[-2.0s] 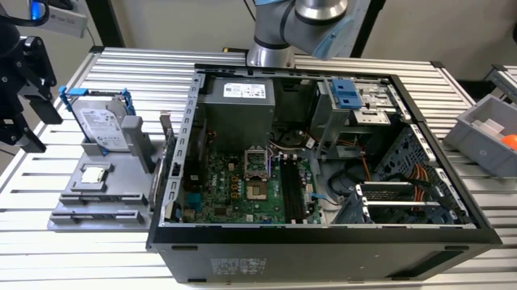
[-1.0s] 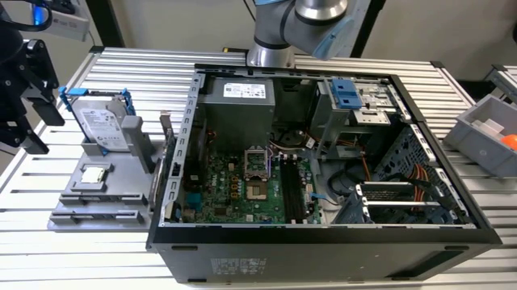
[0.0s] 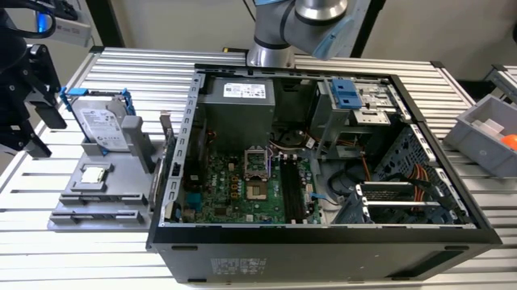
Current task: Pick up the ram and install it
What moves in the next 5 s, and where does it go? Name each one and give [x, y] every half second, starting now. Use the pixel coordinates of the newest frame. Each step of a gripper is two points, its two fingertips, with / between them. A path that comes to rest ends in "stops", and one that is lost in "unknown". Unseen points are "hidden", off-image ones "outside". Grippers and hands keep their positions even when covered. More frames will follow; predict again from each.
gripper: [59, 112]/[29, 164] [60, 114]/[31, 166] [61, 115]/[32, 167] [63, 117]/[34, 168] [64, 119]/[35, 170] [65, 120]/[37, 172] [66, 122]/[38, 173] [67, 124]/[40, 175] [68, 126]/[42, 177] [70, 128]/[43, 178] [71, 129]/[45, 180]

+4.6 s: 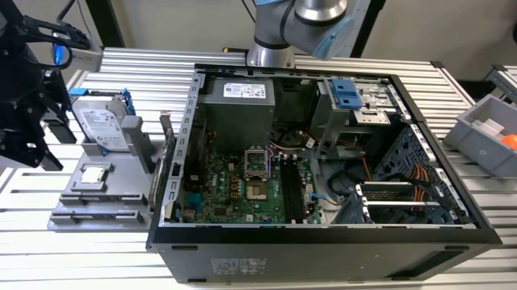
gripper: [70, 128]/[44, 178] [71, 130]/[45, 180] [72, 132]/[47, 182] [74, 134]/[49, 184] [75, 135]/[50, 185] [76, 137]/[52, 187] [77, 139]/[53, 188] [79, 140]/[54, 190] [80, 142]/[56, 192] stops

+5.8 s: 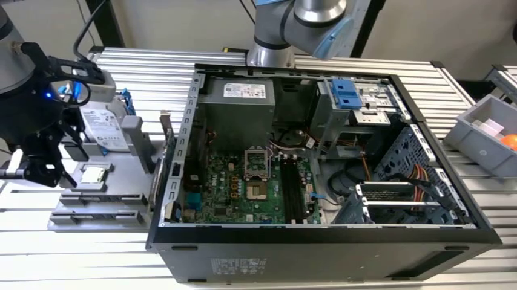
gripper: [83, 147]/[60, 196] [83, 148]/[60, 197] [83, 150]/[60, 199] [84, 151]/[61, 200] [84, 153]/[61, 202] [85, 155]/[62, 204] [85, 157]/[62, 206] [85, 158]/[63, 208] [86, 159]/[64, 209] stops

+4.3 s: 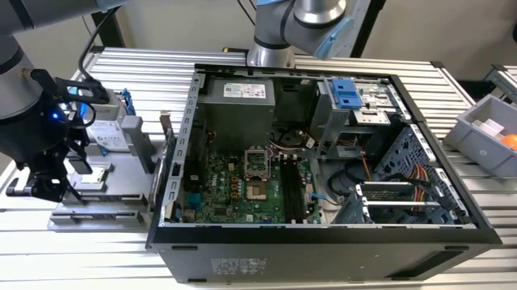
gripper: [87, 160]/[65, 209] [88, 161]/[65, 210] [88, 162]/[66, 211] [89, 164]/[67, 212] [90, 165]/[69, 214] [91, 166]/[69, 215] [91, 168]/[70, 217] [91, 170]/[70, 219] [91, 172]/[70, 221] [92, 174]/[70, 223] [92, 176]/[71, 225]

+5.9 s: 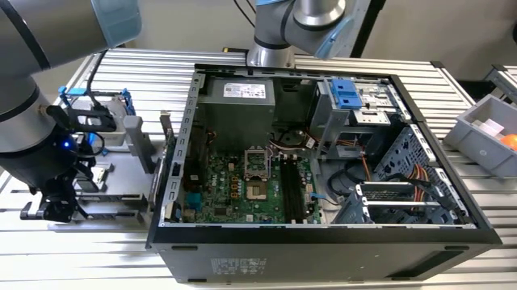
gripper: [93, 179]/[73, 228] [94, 181]/[74, 230] [95, 182]/[75, 231] [97, 184]/[76, 232] [98, 185]/[77, 233] [99, 187]/[79, 235] [100, 188]/[80, 235] [103, 190]/[82, 238] stops

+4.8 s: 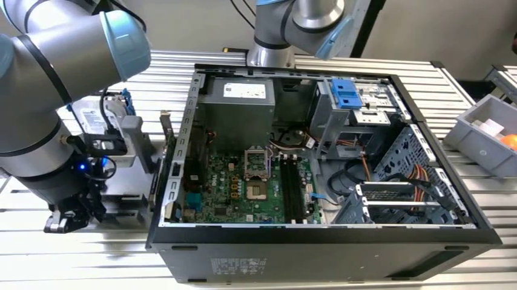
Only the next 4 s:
gripper: [104, 193]/[84, 239] [104, 193]/[84, 239] [104, 193]/[84, 239] [104, 193]/[85, 240] [104, 193]/[85, 240] [104, 193]/[85, 240] [98, 218]/[98, 218] stops

